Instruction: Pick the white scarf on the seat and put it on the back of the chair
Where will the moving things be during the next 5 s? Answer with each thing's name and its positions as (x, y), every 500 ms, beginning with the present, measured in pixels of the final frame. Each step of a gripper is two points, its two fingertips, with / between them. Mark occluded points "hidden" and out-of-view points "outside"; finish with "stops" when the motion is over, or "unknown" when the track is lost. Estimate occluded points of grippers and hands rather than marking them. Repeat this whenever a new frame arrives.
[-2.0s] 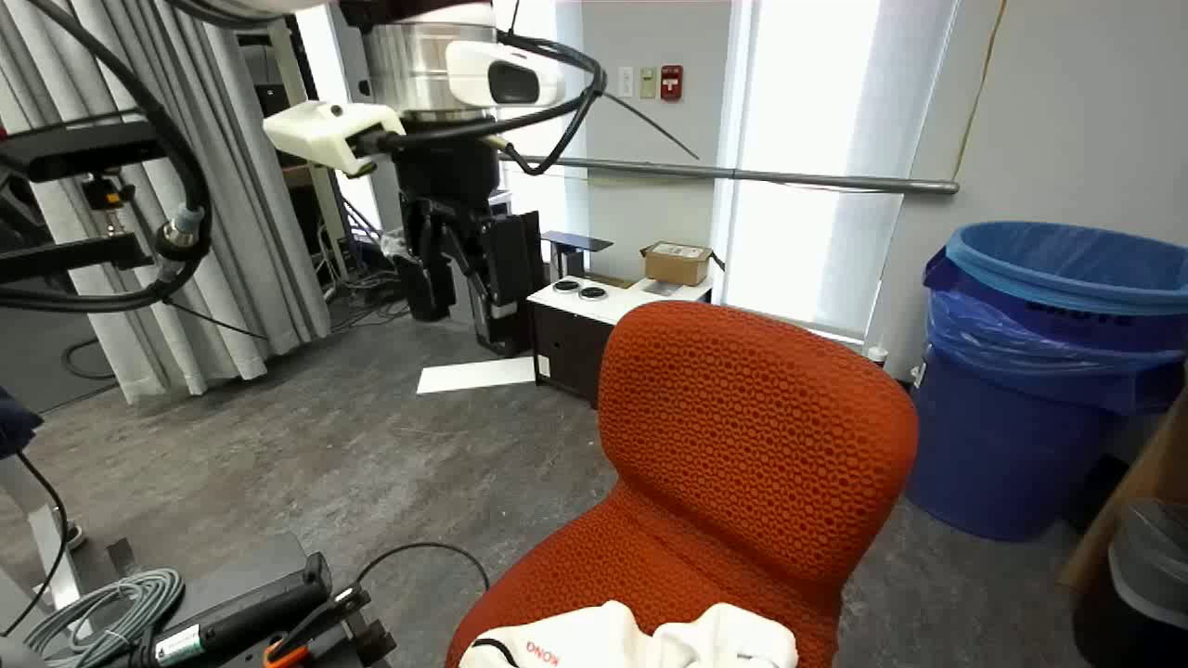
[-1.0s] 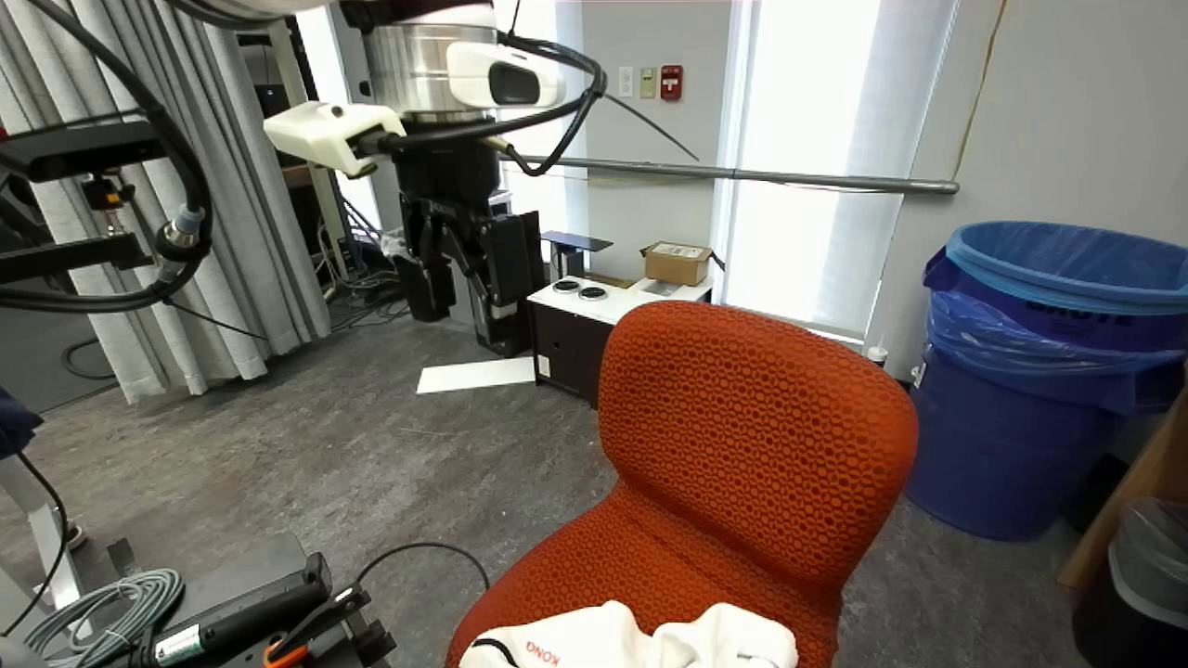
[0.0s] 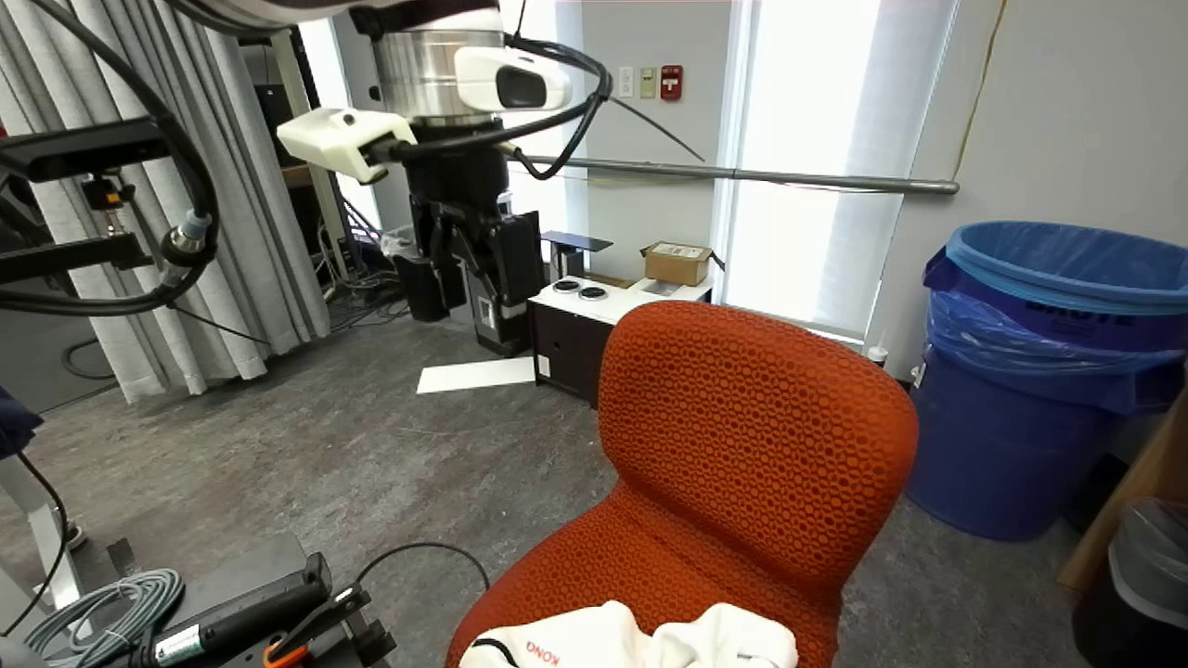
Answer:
gripper: (513, 338)/(461, 307) (562, 349)/(512, 318) (617, 410)/(569, 375) (633, 477)/(587, 439) (635, 476)/(589, 438) (633, 485)/(587, 446) (658, 517)/(614, 477) (687, 567)/(646, 528) (696, 599)/(657, 562) (698, 598)/(658, 561) (698, 609)/(658, 572)

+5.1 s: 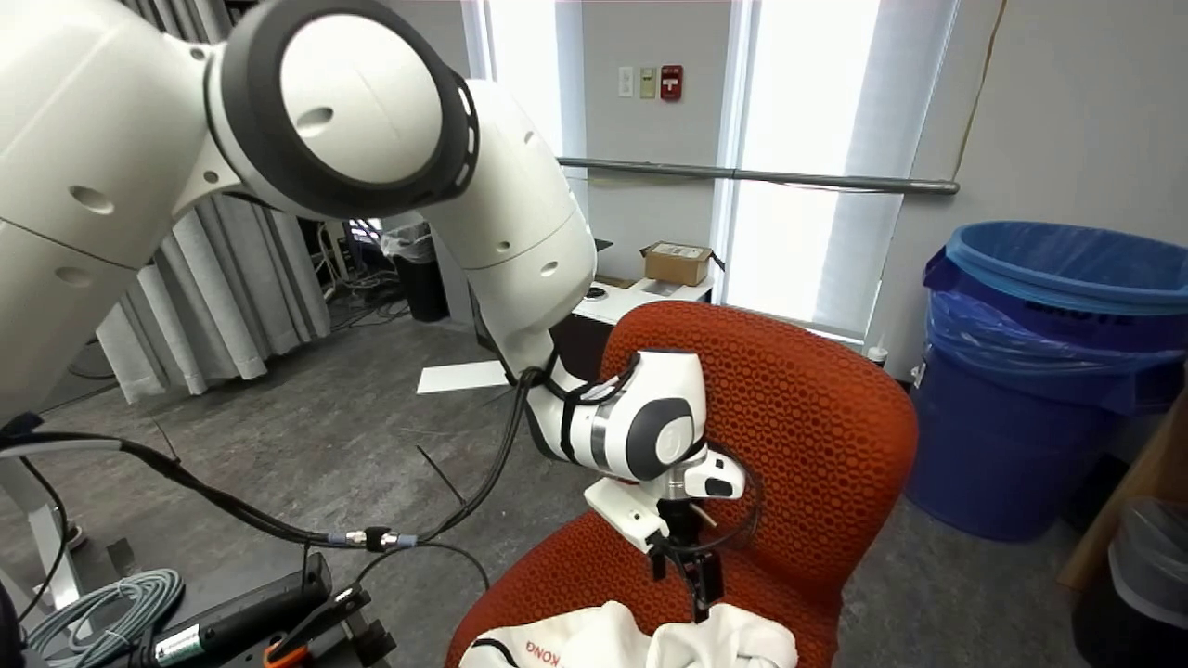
white scarf: (631, 646) (631, 646) (638, 641) (648, 635) (658, 628) stops
gripper: (700, 616)/(660, 579) (702, 639)/(664, 605) (711, 663)/(683, 637) (717, 639)/(714, 635) (741, 570)/(741, 570) (759, 484)/(759, 484) (750, 486)/(735, 477) (742, 571)/(702, 543) (736, 617)/(696, 586) (742, 633)/(705, 605) (733, 626)/(720, 615)

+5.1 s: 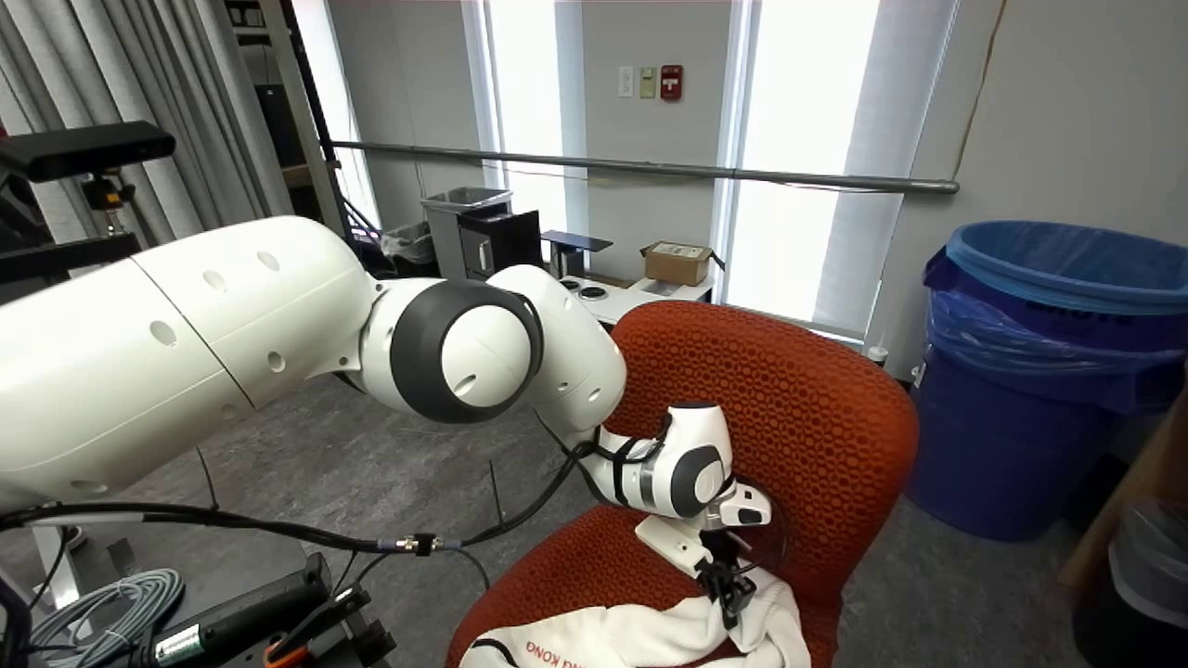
white scarf: (663, 633) (663, 631) (692, 623) (716, 601) (715, 571) (714, 544) (712, 529) (711, 521) (690, 500) (669, 479) (658, 464)
red upholstered chair: (709, 497) (709, 497) (707, 497) (701, 499) (691, 500) (681, 501) (674, 501) (670, 501) stops
gripper: (730, 624)/(723, 618) (726, 611)/(726, 611) (738, 556)/(738, 556) (736, 501)/(736, 501) (738, 441)/(738, 441) (726, 402)/(726, 402) (729, 386)/(729, 386) (733, 374)/(733, 374) (715, 329)/(715, 329) (674, 278)/(674, 278) (655, 252)/(655, 252)

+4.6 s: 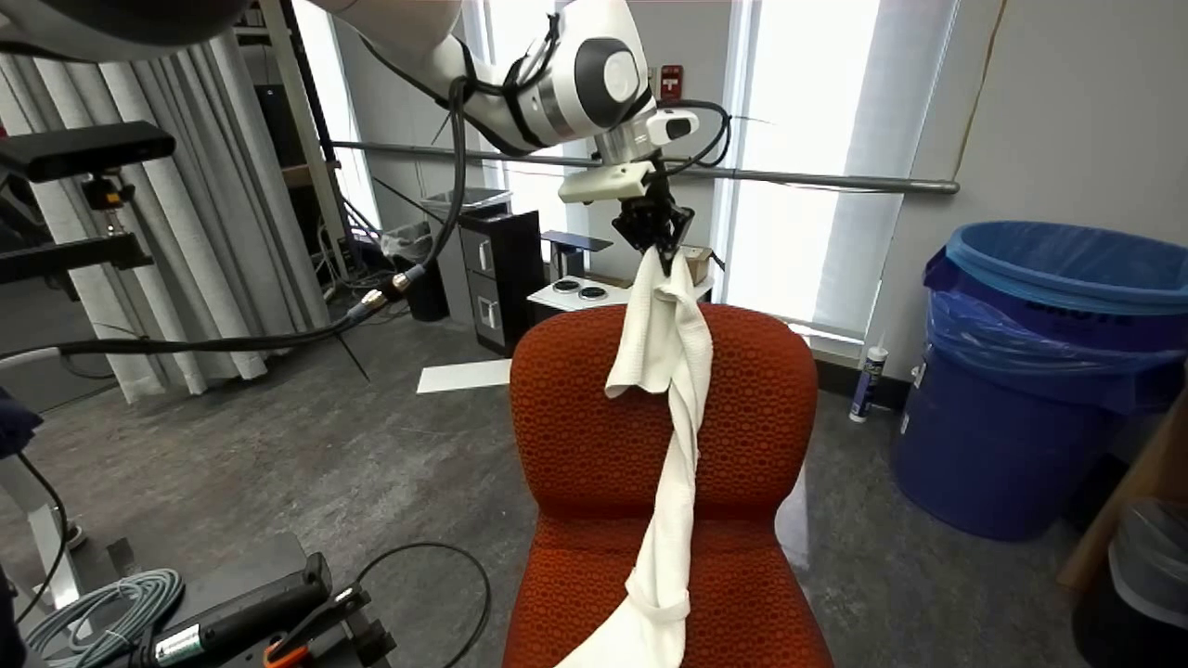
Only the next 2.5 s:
gripper: (669, 270)/(669, 270) (654, 252)/(654, 252) (653, 283)/(653, 283) (670, 291)/(646, 292) (690, 264)/(646, 266) (697, 253)/(652, 256)

